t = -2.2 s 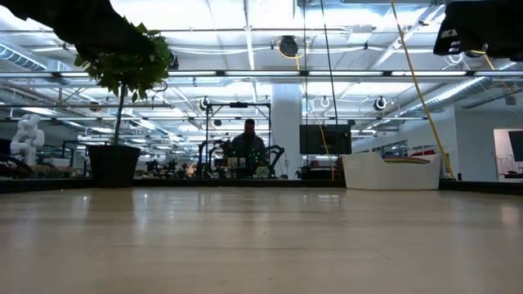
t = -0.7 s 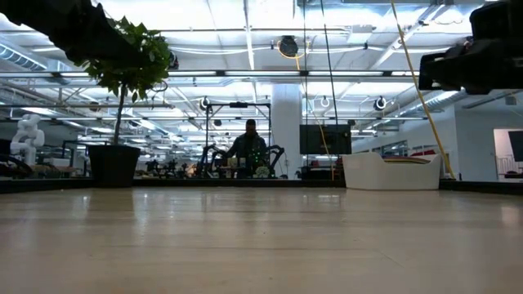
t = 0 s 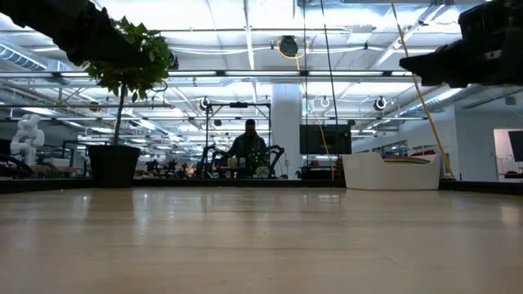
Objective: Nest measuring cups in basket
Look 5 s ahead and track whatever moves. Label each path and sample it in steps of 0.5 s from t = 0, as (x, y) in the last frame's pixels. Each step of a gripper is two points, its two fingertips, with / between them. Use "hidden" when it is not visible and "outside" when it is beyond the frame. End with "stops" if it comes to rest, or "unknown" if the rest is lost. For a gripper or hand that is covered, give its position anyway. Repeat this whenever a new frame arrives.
robot's left gripper: (147, 62)/(147, 62) (147, 62)/(147, 62) (147, 61)/(147, 61) (150, 65)/(151, 64) (147, 72)/(147, 72) (139, 77)/(138, 77) (141, 62)/(140, 62) (147, 64)/(147, 63) (132, 62)/(132, 62) (113, 65)/(112, 65) (117, 66)/(116, 66)
robot's right gripper: (402, 74)/(402, 74) (402, 62)/(402, 62) (405, 84)/(405, 84) stops

